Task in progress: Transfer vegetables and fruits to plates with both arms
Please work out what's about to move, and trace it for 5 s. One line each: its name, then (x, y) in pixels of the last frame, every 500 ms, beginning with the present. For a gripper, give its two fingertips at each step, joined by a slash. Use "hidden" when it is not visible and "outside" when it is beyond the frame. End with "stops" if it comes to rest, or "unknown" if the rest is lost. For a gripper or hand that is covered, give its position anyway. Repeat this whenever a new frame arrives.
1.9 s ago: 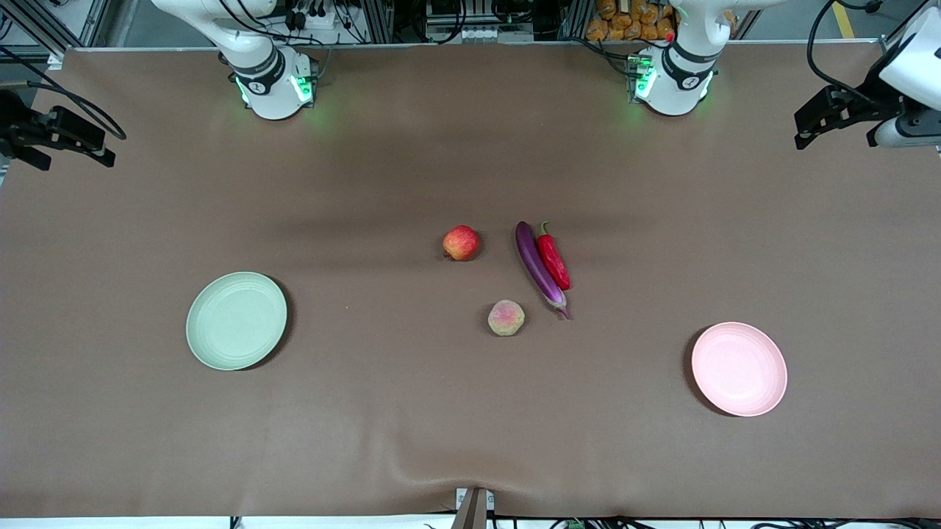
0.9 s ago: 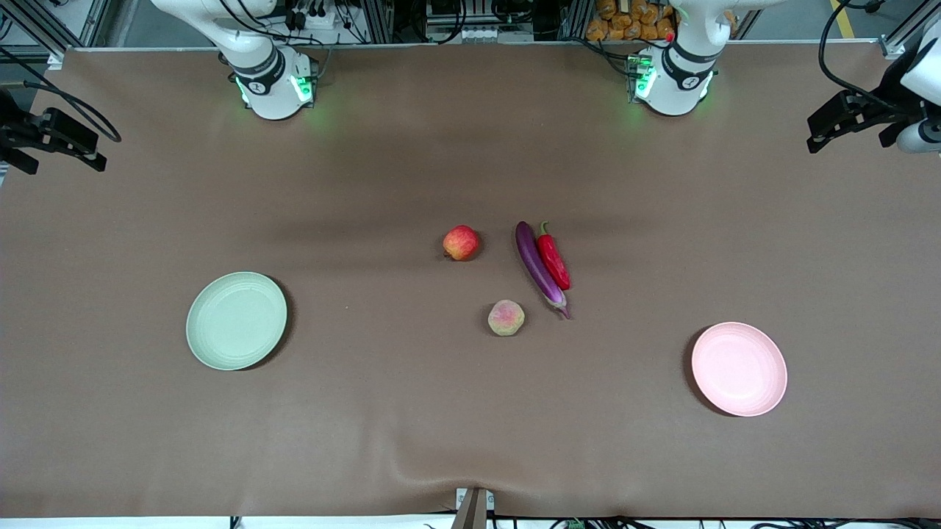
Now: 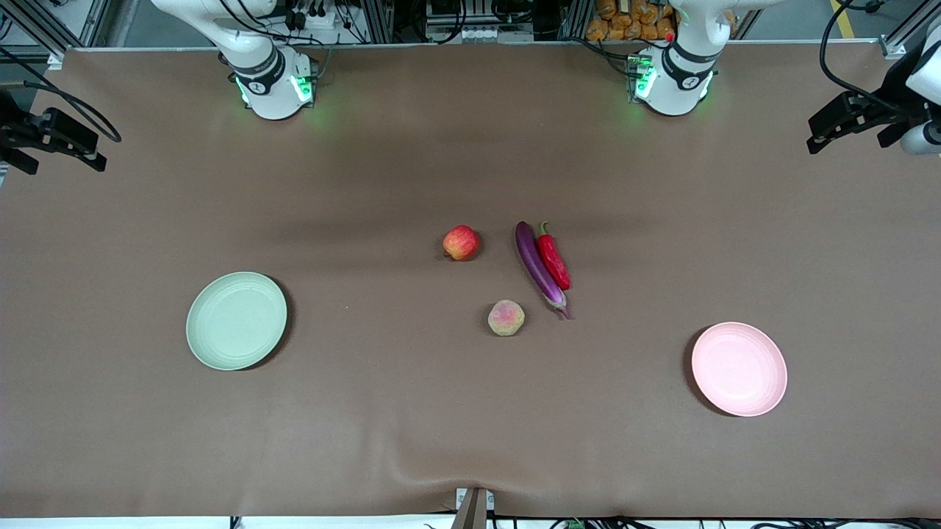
robot's left gripper: (811, 150)/(876, 143) (811, 151)/(875, 144) (802, 156)/(865, 150) (728, 201)/(783, 193) (642, 241)/(688, 228) (567, 254)/(605, 236) (545, 262)/(576, 245) (542, 264)/(569, 248) (542, 263)/(565, 249) (542, 257)/(563, 245) (540, 259)/(556, 251)

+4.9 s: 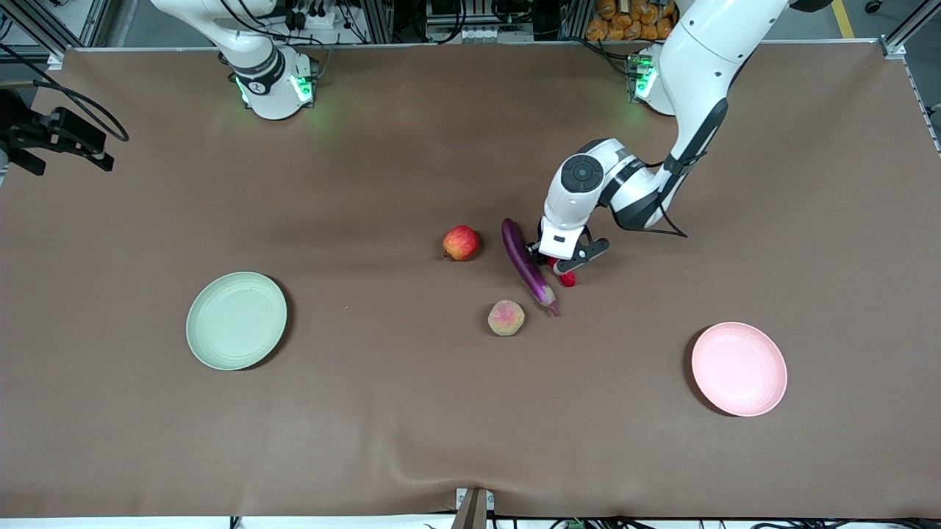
red chili pepper: (557, 259) (596, 275) (649, 281) (712, 288) (751, 285) (789, 281) (821, 282) (833, 298) (820, 330) (805, 361) (766, 373)
robot's left gripper: (538, 259)/(557, 249) (571, 275)/(582, 268) (630, 278)/(642, 272) (689, 282)/(702, 275) (748, 280)/(762, 274) (785, 273)/(800, 269) (802, 272)/(817, 268) (822, 283)/(838, 282) (827, 305)/(842, 305) (788, 345)/(804, 346) (759, 363)/(774, 364)
robot's right gripper: (47, 170)/(110, 166) (49, 172)/(112, 167) (89, 214)/(146, 209) (157, 252)/(211, 242) (215, 274)/(263, 269) (348, 284)/(390, 294) (421, 264)/(453, 285) (437, 237)/(464, 264) (446, 229)/(471, 256) (450, 239)/(470, 260) (393, 249)/(419, 269)

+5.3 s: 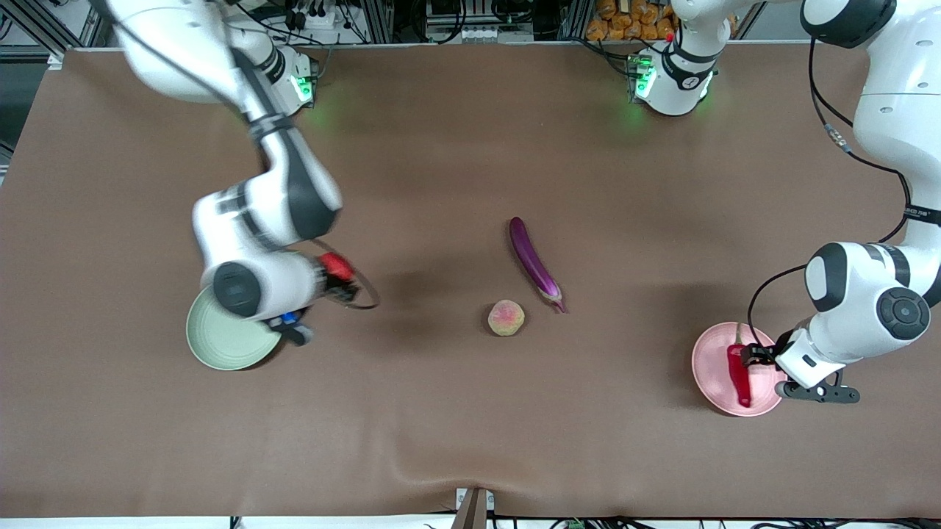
purple eggplant: (534, 263) (534, 263) (534, 263) (534, 263) (534, 263) (534, 263) (543, 270) (589, 291) (689, 307) (778, 323) (769, 338)
red pomegranate: (335, 269) (257, 292) (225, 297) (227, 299) (242, 301) (257, 298) hidden (260, 300) stops
robot's left gripper: (747, 365)/(776, 367) (728, 361)/(771, 359) (629, 328)/(668, 317) (548, 289)/(579, 277) (513, 266)/(541, 253) (514, 262)/(537, 253) (521, 265)/(536, 258) (574, 291)/(587, 284) (707, 302)/(723, 298) (769, 317)/(785, 316) (753, 330)/(769, 330)
robot's right gripper: (318, 265)/(348, 282) (239, 291)/(271, 300) (200, 297)/(228, 300) (208, 300)/(243, 303) (220, 298)/(253, 302) (263, 298)/(298, 313) (327, 284)/(362, 307) (356, 282)/(389, 310) (422, 299)/(446, 330) (478, 303)/(502, 332) (487, 306)/(510, 333)

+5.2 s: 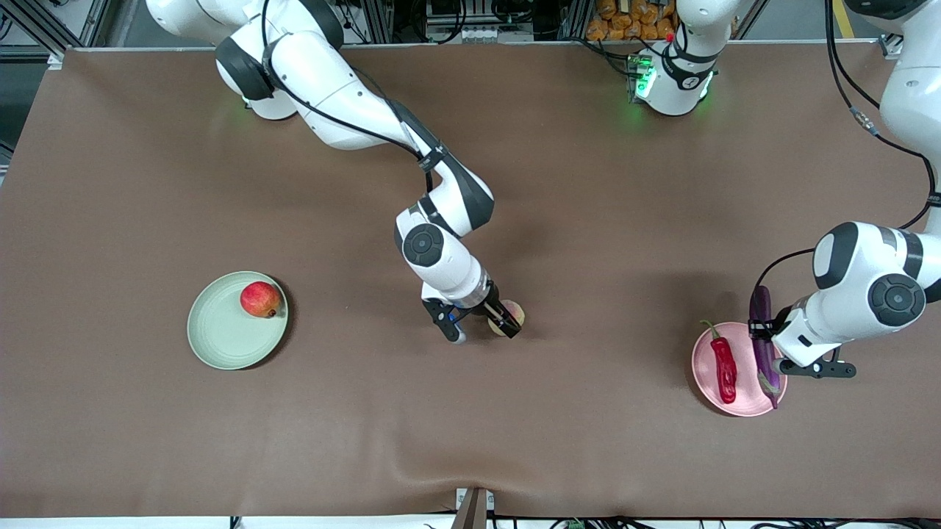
pale pink-green peach: (506, 317) (501, 317) (453, 318) (349, 323) (261, 330) (234, 331) (229, 329) stops
robot's left gripper: (755, 336)/(771, 336) (748, 339)/(777, 340) (789, 351)/(841, 353) (818, 282)/(880, 279) (808, 230)/(869, 227) (802, 197)/(861, 190) (799, 181)/(858, 175) (796, 178)/(855, 171) (798, 169)/(857, 163) (795, 164)/(856, 158) (798, 159)/(861, 152)
robot's right gripper: (491, 304)/(514, 331) (495, 310)/(513, 331) (446, 311)/(466, 334) (330, 314)/(358, 333) (235, 333)/(266, 341) (205, 333)/(233, 335) (213, 328)/(243, 330) (188, 335)/(220, 333) (83, 318)/(127, 311) (4, 246)/(71, 234) outside/(53, 191)

